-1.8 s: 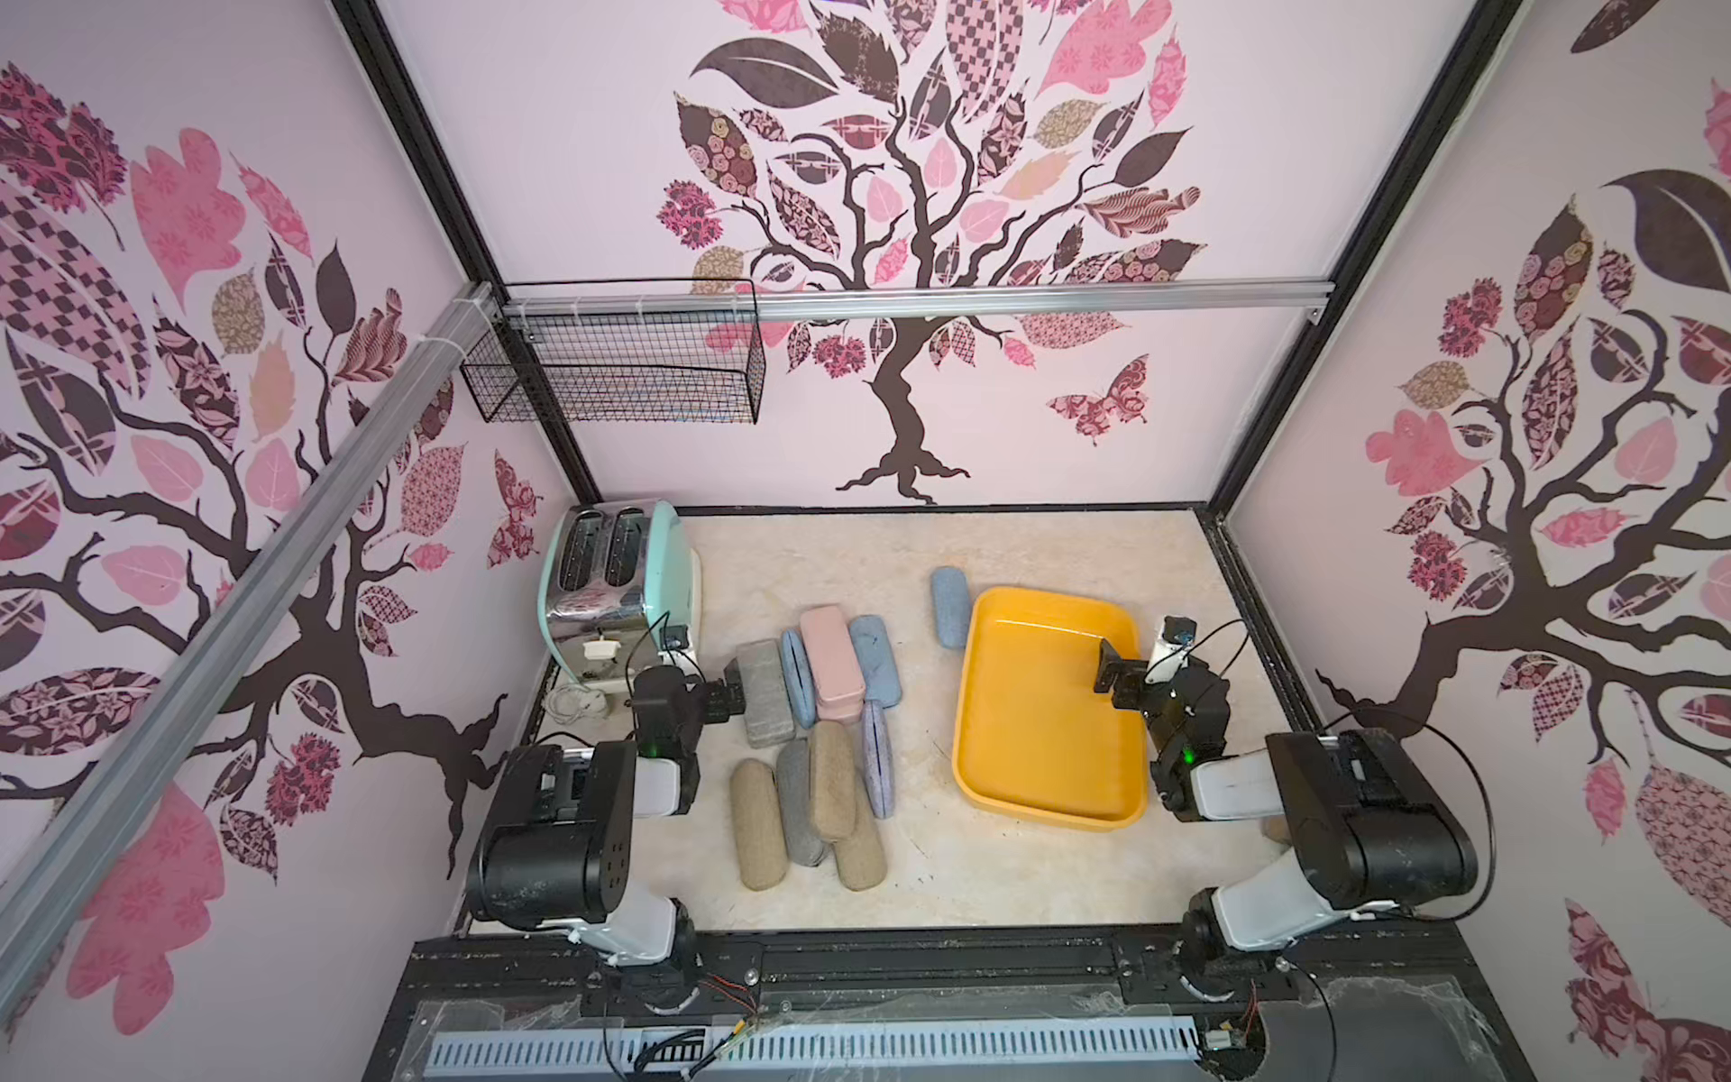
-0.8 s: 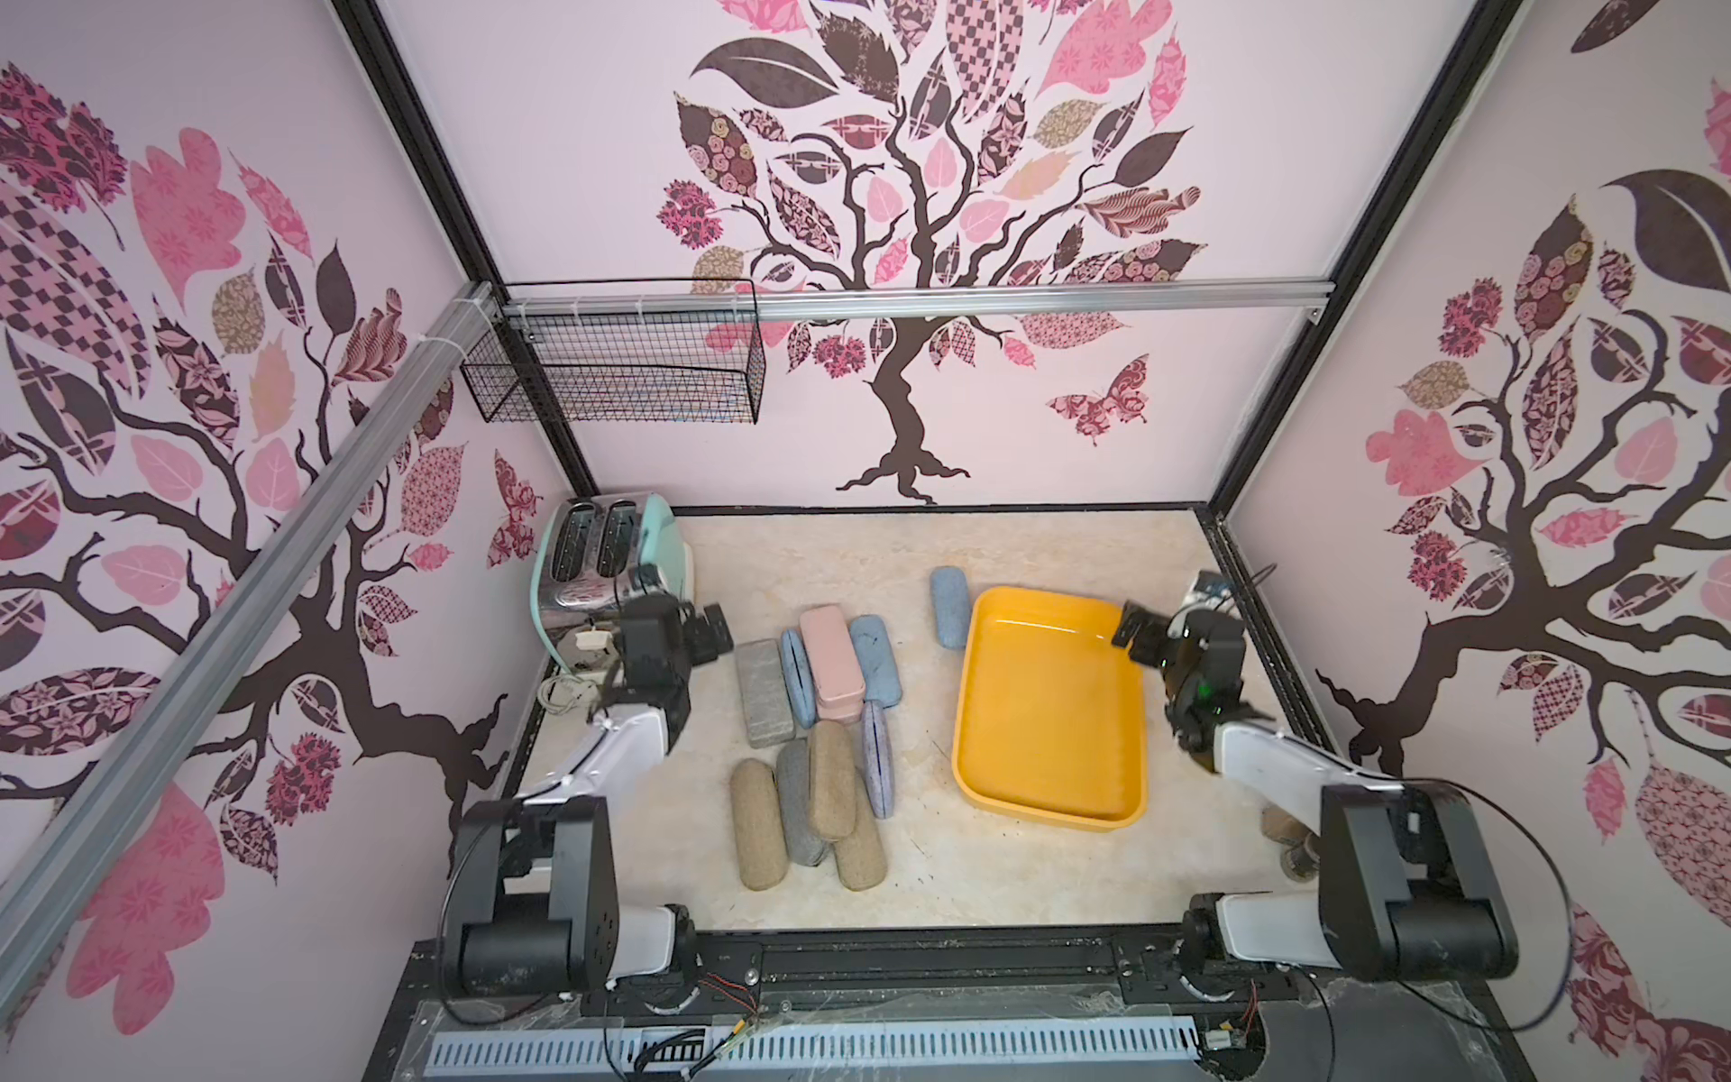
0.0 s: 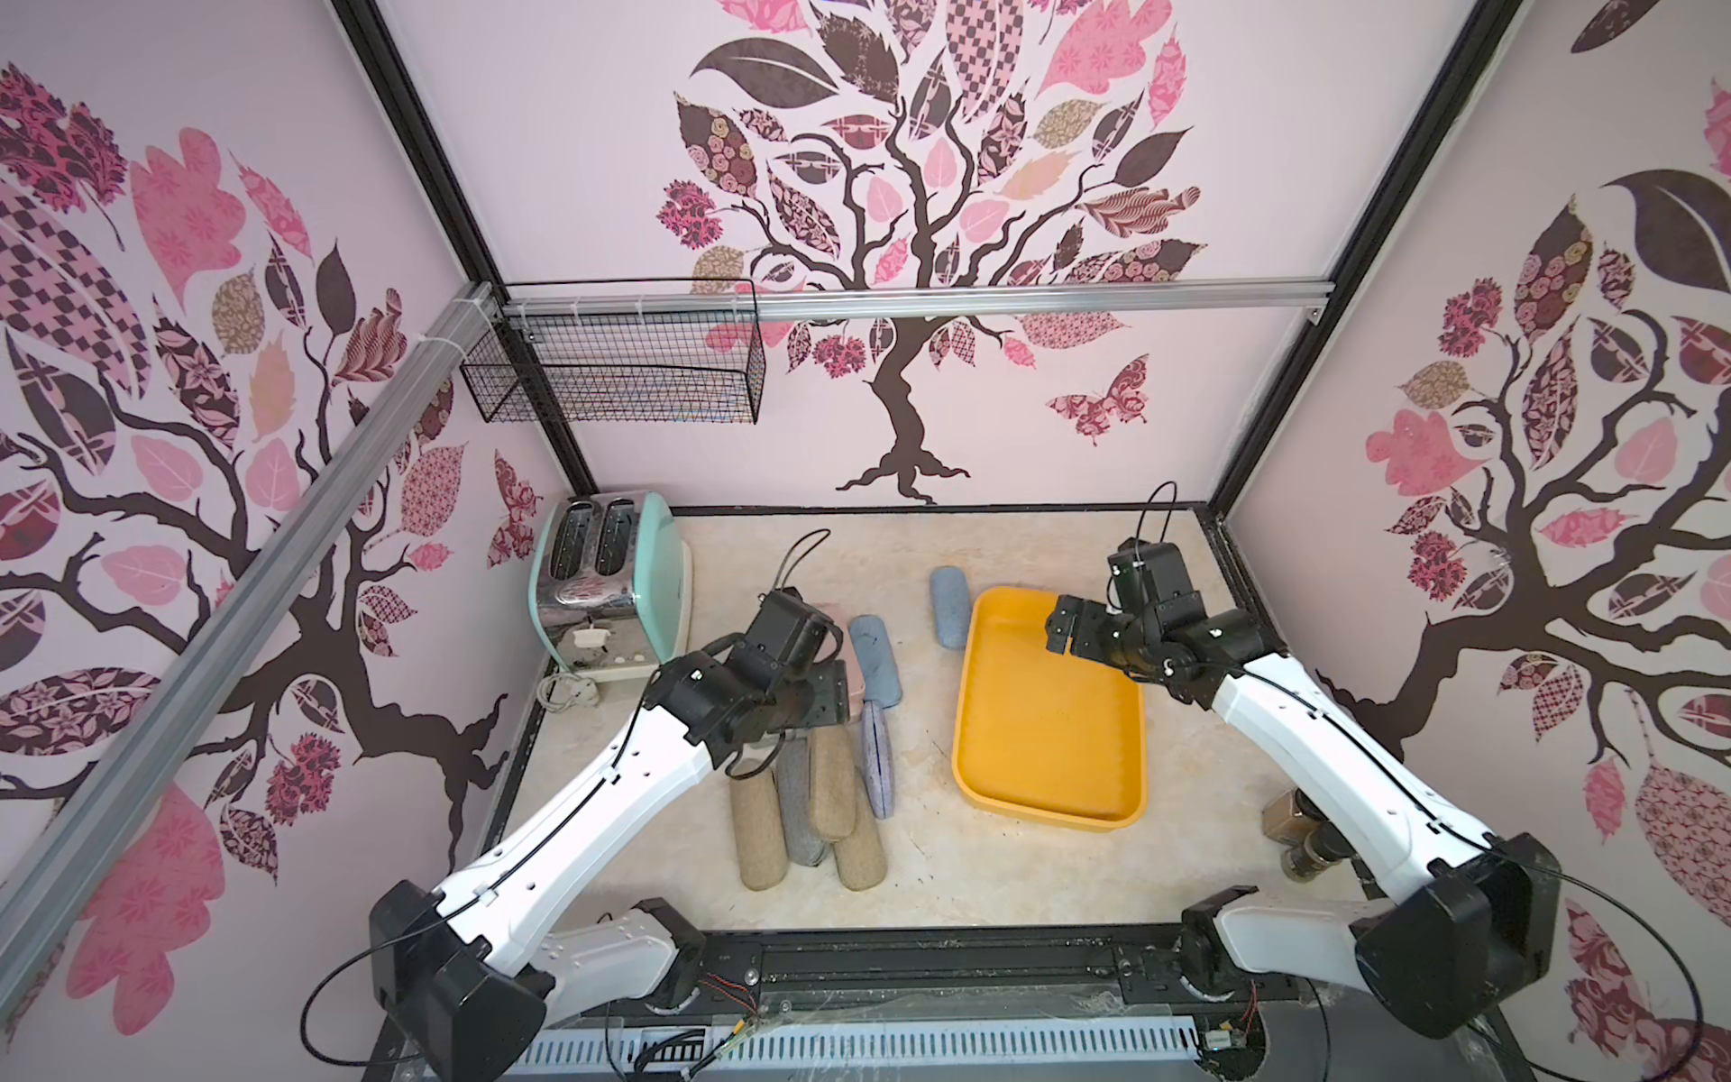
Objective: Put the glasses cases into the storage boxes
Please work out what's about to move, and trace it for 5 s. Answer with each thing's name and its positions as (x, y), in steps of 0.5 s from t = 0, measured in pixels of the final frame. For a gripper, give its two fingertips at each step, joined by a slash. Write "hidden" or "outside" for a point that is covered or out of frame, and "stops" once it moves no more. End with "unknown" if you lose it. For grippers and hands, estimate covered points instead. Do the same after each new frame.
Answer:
tan oval glasses case: (833, 779) (833, 779) (833, 779) (834, 778) (835, 777) (832, 773) (924, 706) (994, 707) (997, 740) stops
robot's left gripper: (792, 697)/(845, 692) (784, 776)/(838, 765) (779, 787)/(834, 780) (793, 773)/(856, 778) (801, 775)/(858, 780) (810, 776)/(851, 778) (875, 659)/(919, 662) (989, 720)/(1028, 733) (972, 727)/(1033, 746) (966, 666)/(1038, 680) (707, 666)/(776, 640)
robot's right gripper: (1048, 624)/(1115, 642) (1046, 647)/(1112, 664) (1042, 651)/(1106, 668) (1041, 667)/(1103, 684) (1042, 665)/(1105, 681) (1046, 663)/(1109, 679) (1084, 619)/(1152, 641) (1147, 616)/(1218, 650) (1142, 621)/(1213, 655) (1128, 597)/(1196, 629) (963, 670)/(1026, 672)

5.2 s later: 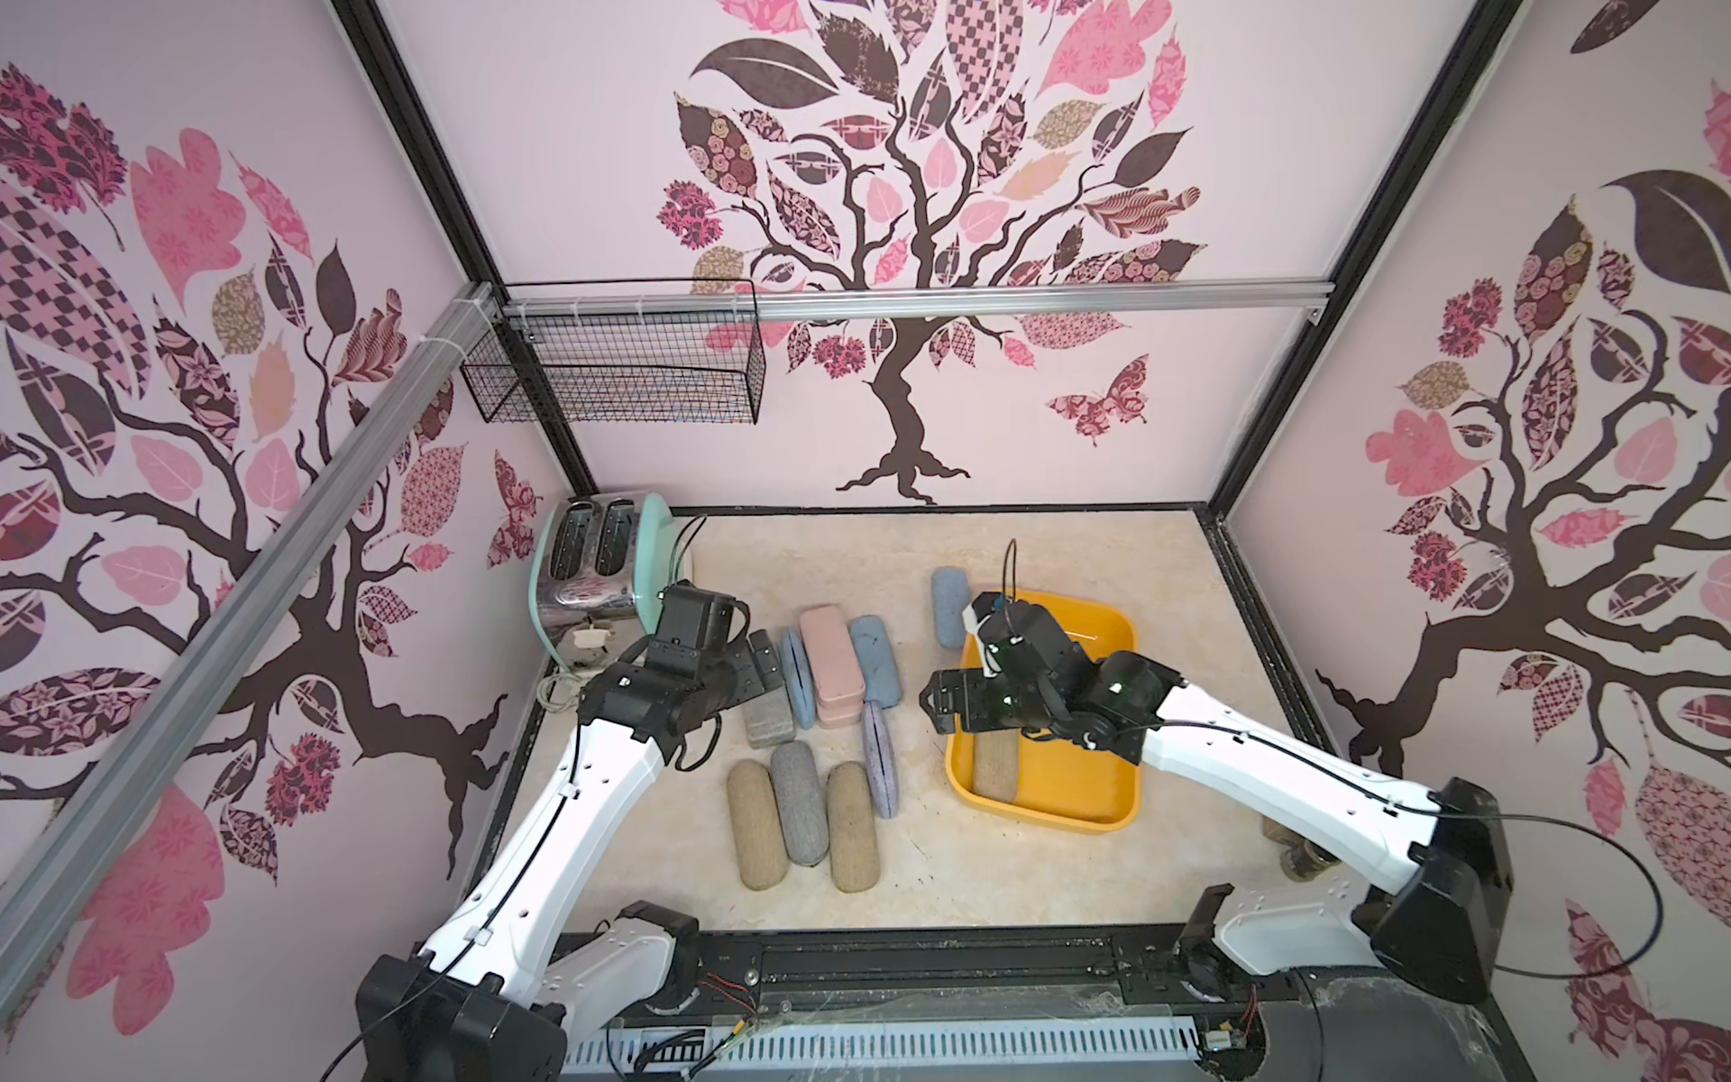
lavender glasses case: (882, 760) (882, 760) (882, 760) (882, 760) (885, 758) (888, 754) (959, 723) (1043, 699) (1038, 733) (1037, 756) (1044, 760)
robot's left gripper: (705, 686)/(772, 659) (701, 703)/(765, 677) (693, 715)/(758, 690) (703, 720)/(766, 696) (705, 720)/(767, 695) (706, 718)/(767, 694) (709, 720)/(768, 695) (713, 719)/(771, 694) stops
robot's right gripper: (918, 703)/(979, 697) (873, 749)/(933, 734) (849, 743)/(903, 730) (860, 757)/(902, 745) (866, 756)/(897, 748) (868, 753)/(895, 746) (892, 686)/(919, 685) (1042, 697)/(1065, 709) (1031, 730)/(1052, 741) (1016, 736)/(1052, 758) (1021, 710)/(1076, 735)

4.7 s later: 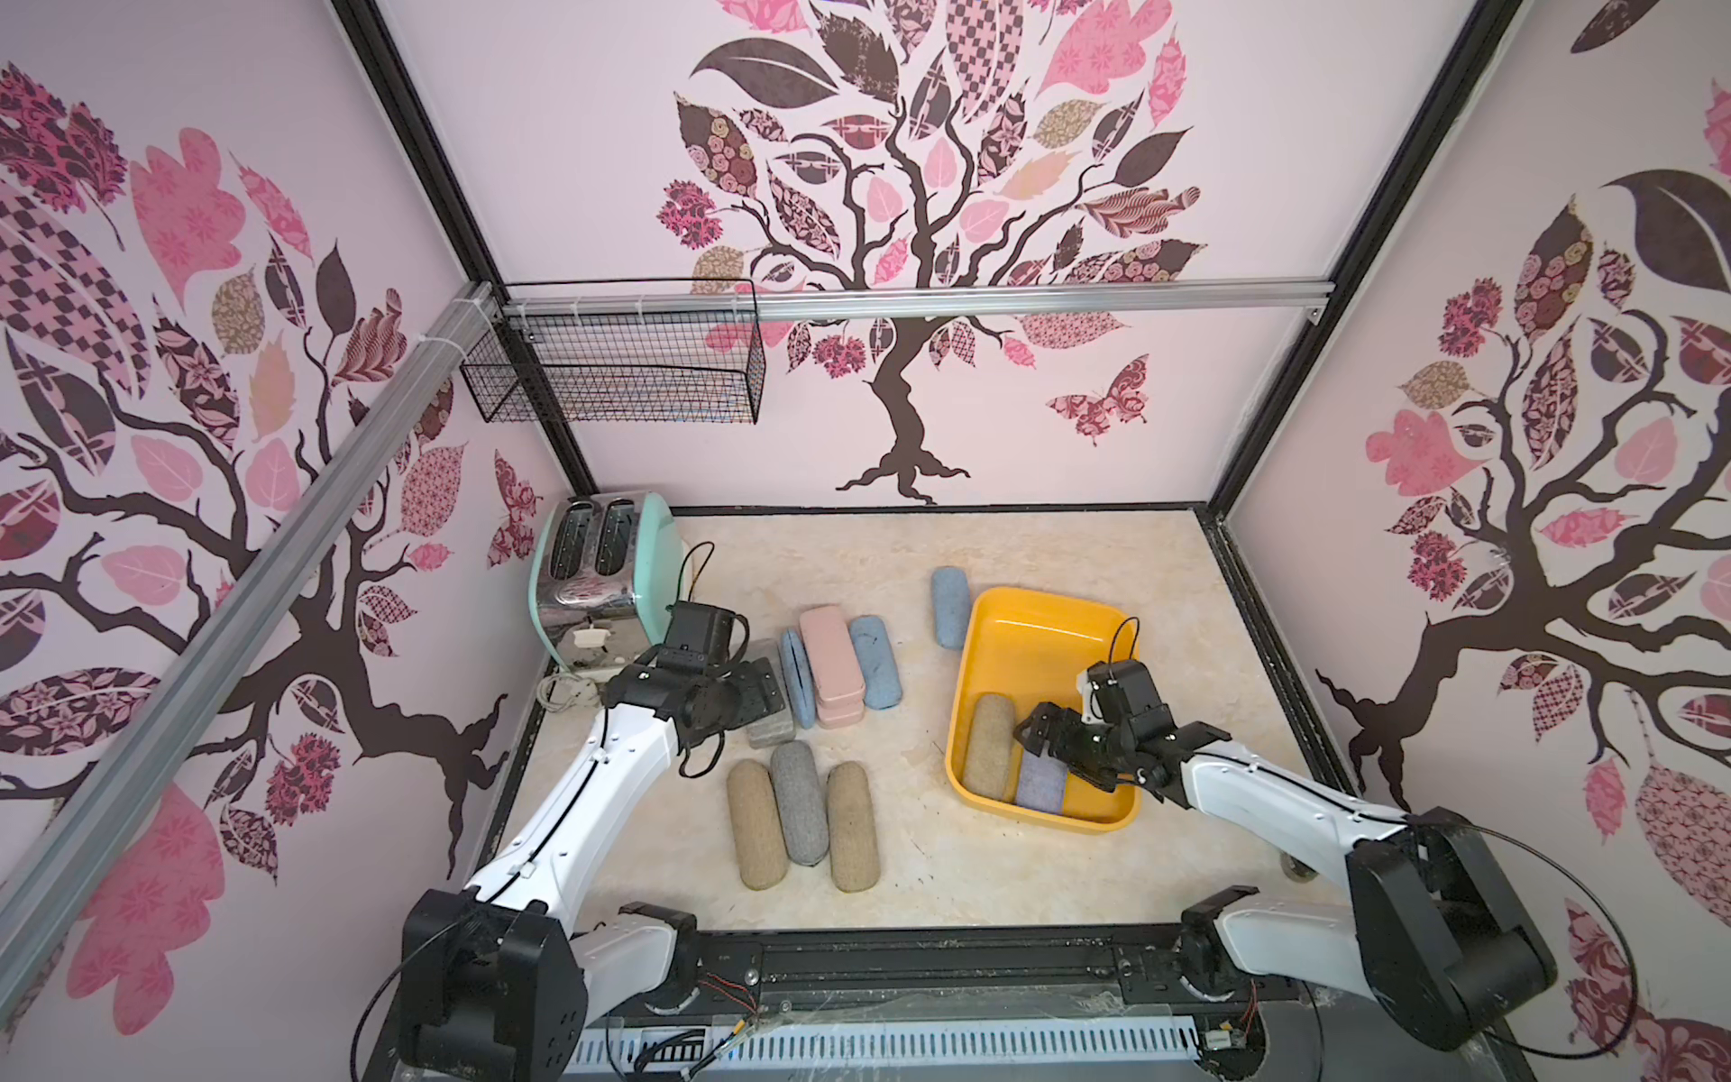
grey rectangular glasses case: (763, 692) (763, 692) (763, 692) (763, 692) (763, 694) (760, 695) (794, 663) (828, 630) (1033, 695) (1091, 731) (1089, 748)
robot's left gripper: (719, 716)/(777, 692) (732, 716)/(789, 693) (781, 664)/(830, 652) (750, 673)/(785, 664) (731, 698)/(781, 681) (735, 710)/(786, 693) (740, 706)/(781, 692) (807, 629)/(854, 621) (1028, 692)/(1076, 697) (1069, 730)/(1116, 732) (1065, 763)/(1111, 765)
robot's right gripper: (1015, 732)/(1063, 758) (1027, 697)/(1085, 721) (1043, 652)/(1101, 674) (1035, 670)/(1090, 692) (1033, 672)/(1086, 694) (1034, 671)/(1088, 693) (1036, 671)/(1089, 692) (1081, 613)/(1143, 641) (1210, 613)/(1266, 667) (1196, 609)/(1247, 662) (1189, 612)/(1238, 664)

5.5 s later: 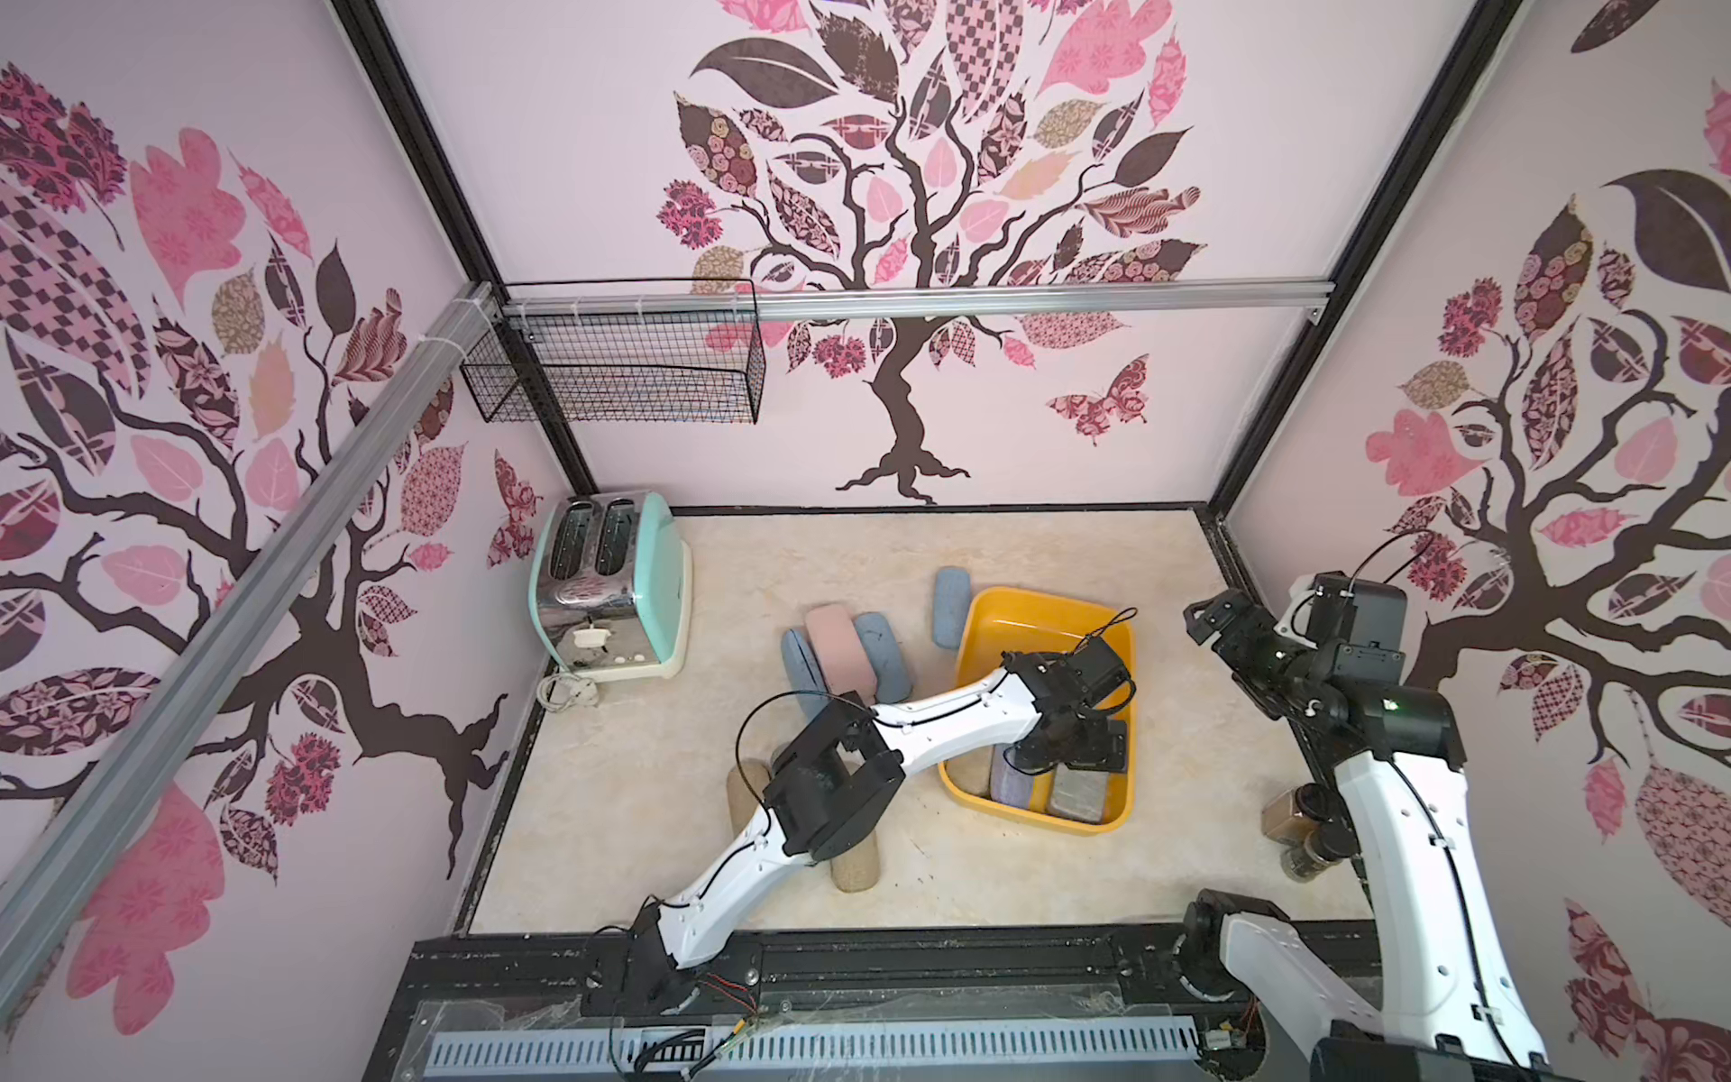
tan oval glasses case: (852, 825) (852, 825) (852, 825) (852, 825) (852, 825) (854, 824) (857, 822) (858, 818) (863, 788) (883, 702) (930, 680)
robot's left gripper: (1048, 761)/(1115, 763) (1062, 703)/(1138, 706) (718, 645)/(786, 618) (687, 701)/(749, 671) (683, 699)/(737, 667) (689, 703)/(741, 671) stops
robot's right gripper: (1187, 609)/(1235, 661) (1179, 603)/(1226, 653) (957, 674)/(1010, 682) (862, 802)/(918, 786) (824, 831)/(880, 803) (829, 832)/(883, 801) (824, 844)/(876, 810) (831, 840)/(875, 811) (826, 814)/(867, 790) (882, 660)/(928, 652) (961, 601)/(1002, 609)

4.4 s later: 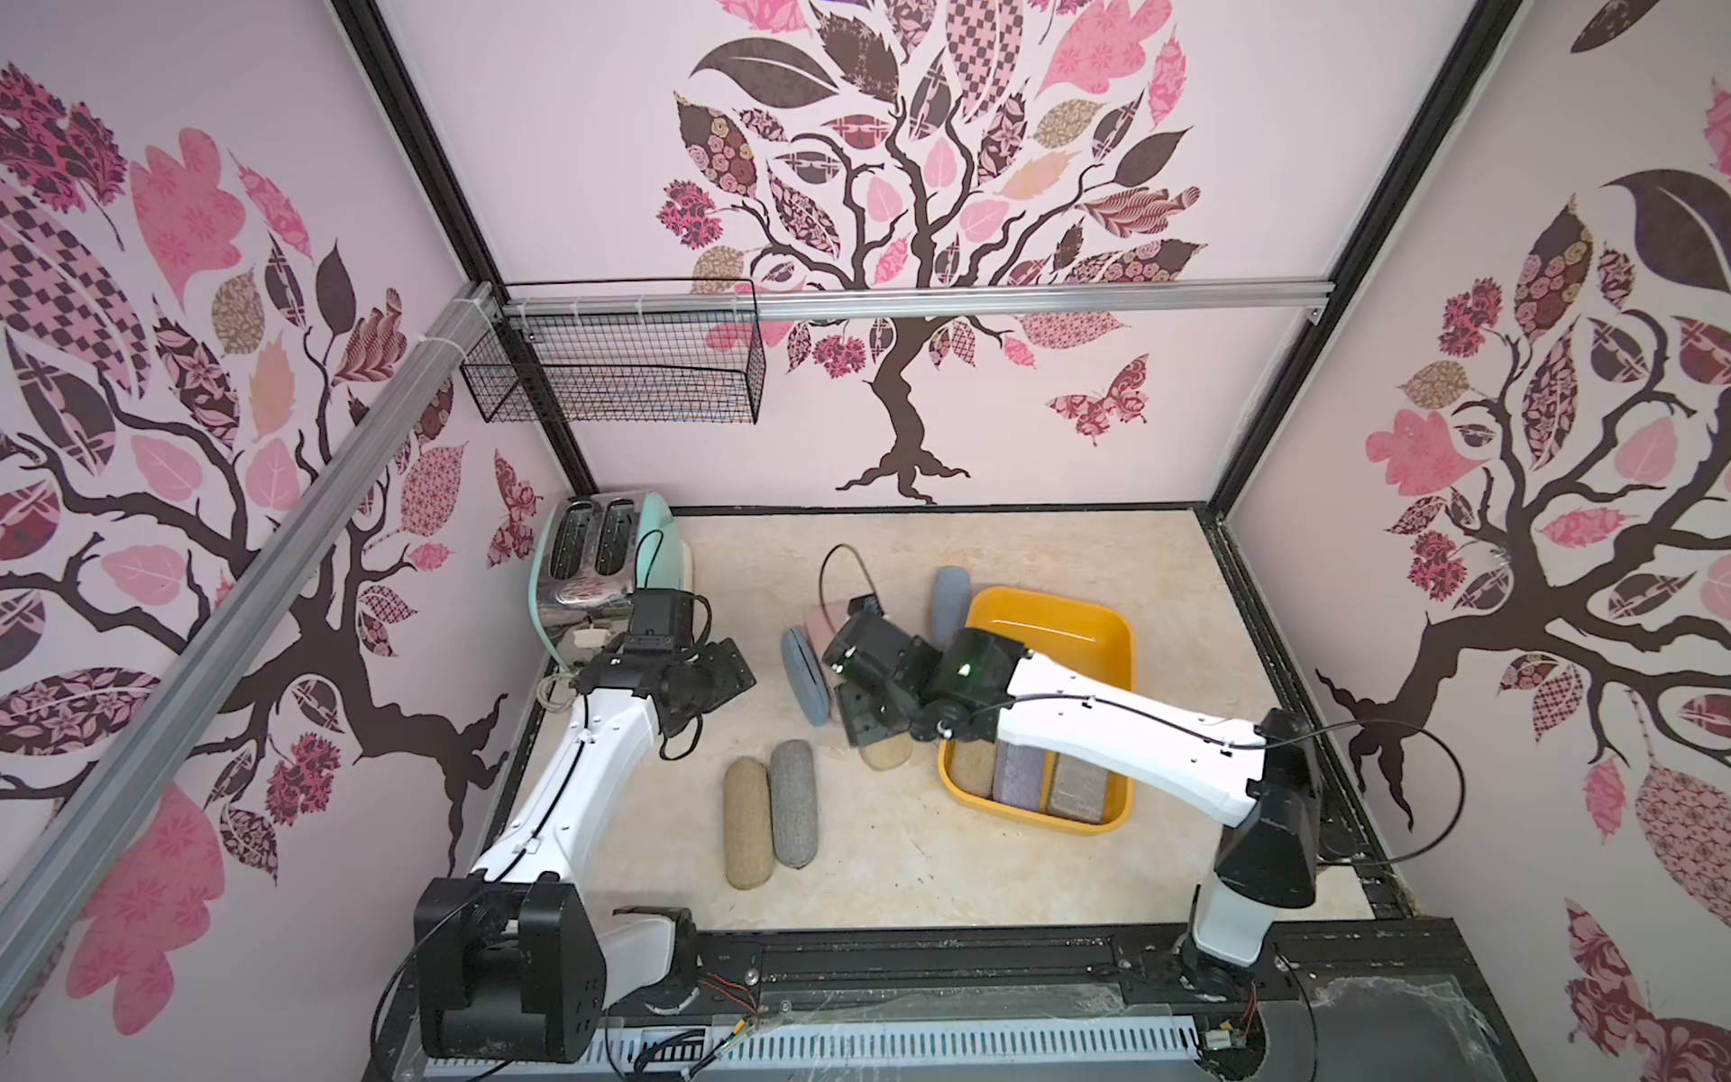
tan oval glasses case: (874, 706) (920, 684) (967, 662) (995, 650) stops
tan oval glasses case: (747, 822) (747, 822) (747, 822) (747, 822) (747, 822) (747, 822) (747, 822) (749, 822) (752, 820) (757, 778) (808, 689)
robot's left gripper: (697, 704)/(747, 672) (699, 706)/(748, 675) (706, 709)/(754, 678) (709, 711)/(756, 680) (710, 712)/(757, 682) (744, 729)/(794, 706) (727, 791)/(779, 766) (722, 823)/(771, 798) (726, 835)/(773, 811) (730, 829)/(771, 809) (779, 667)/(821, 653)
robot's right gripper: (848, 706)/(893, 691) (962, 600)/(1004, 607) (967, 618)/(1006, 628) (973, 635)/(1014, 647) (964, 632)/(1017, 646) (989, 622)/(1048, 637) (1006, 634)/(1065, 649) (1015, 641)/(1075, 654) (1018, 648)/(1078, 661) (1028, 639)/(1087, 653) (1064, 621)/(1123, 642)

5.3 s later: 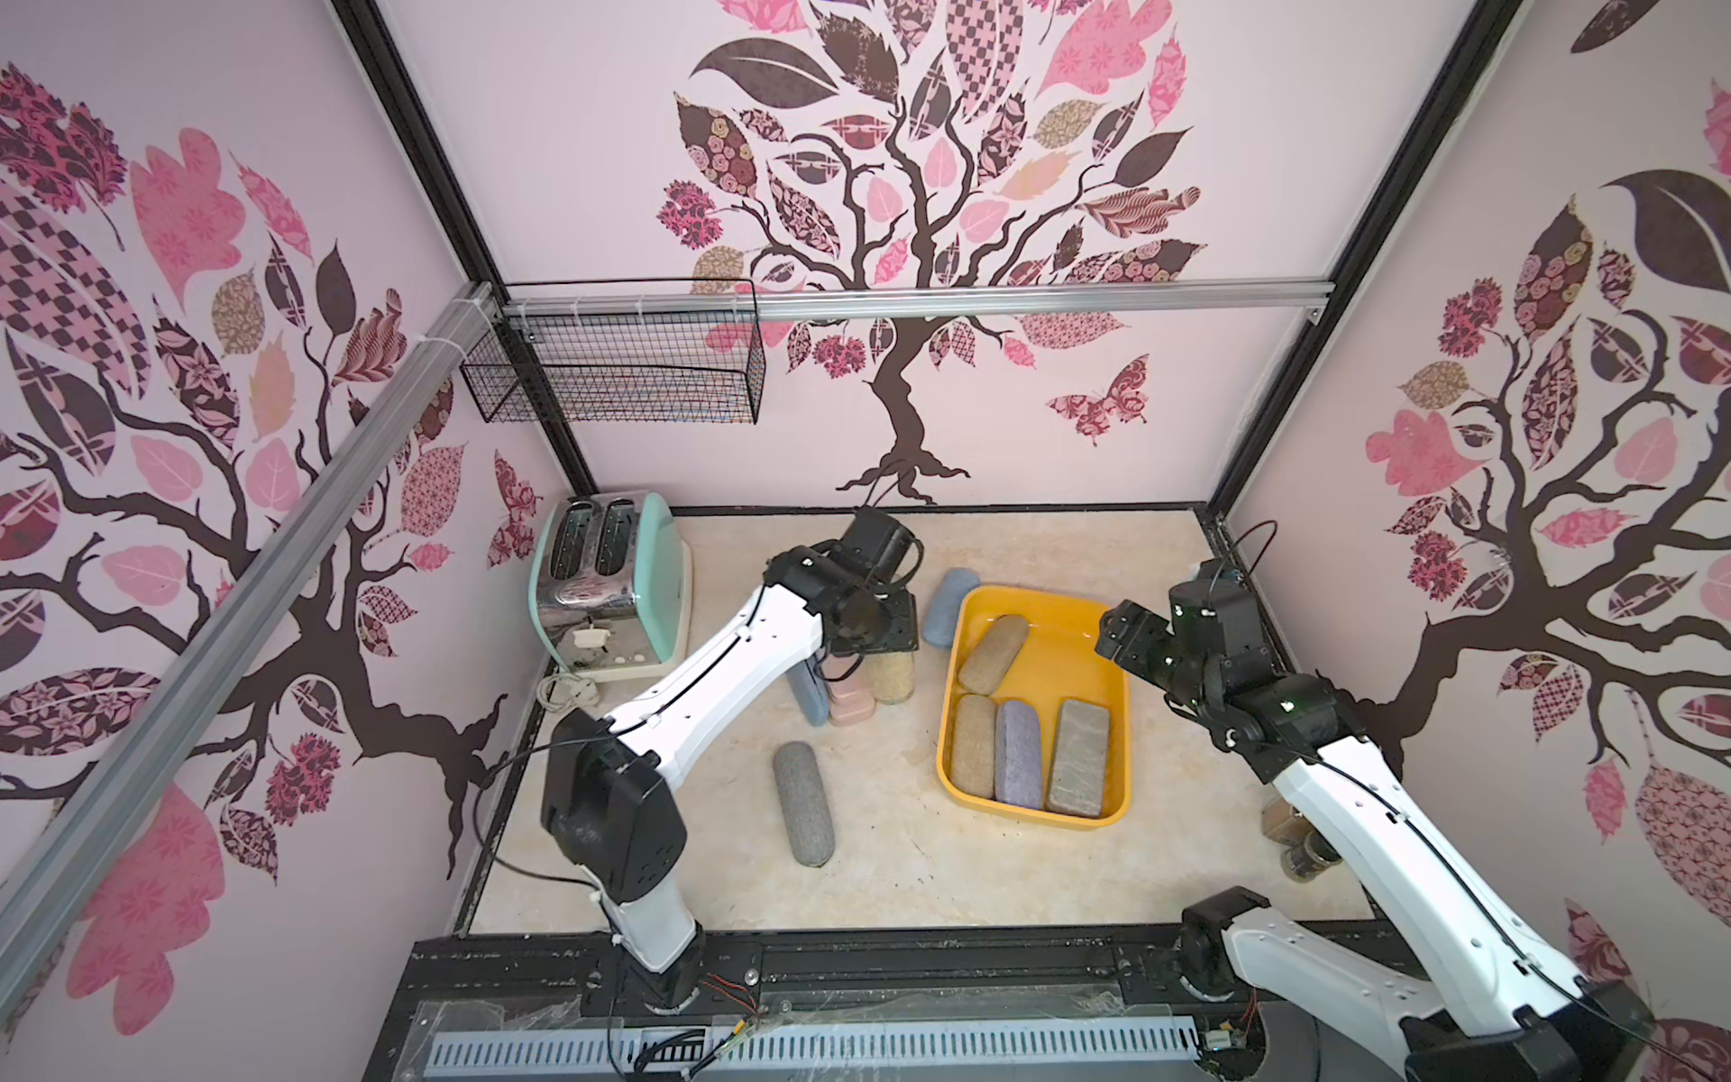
tan oval glasses case: (884, 644) (970, 650) (1037, 661) stops
robot's left gripper: (869, 637)/(911, 633) (956, 616)/(995, 616) (1022, 652)/(1057, 656) (1012, 652)/(1070, 656) (1017, 616)/(1078, 617) (763, 574)/(829, 552) (663, 690)/(719, 653) (661, 703)/(711, 664) (651, 712)/(701, 672) stops
robot's right gripper: (1103, 617)/(1160, 647) (1117, 639)/(1176, 671) (1136, 641)/(1196, 675) (1132, 643)/(1191, 678) (1121, 641)/(1179, 672) (1071, 636)/(1131, 662) (948, 693)/(1013, 696) (826, 774)/(892, 750) (792, 793)/(851, 763) (776, 809)/(828, 777) (785, 817)/(832, 786)

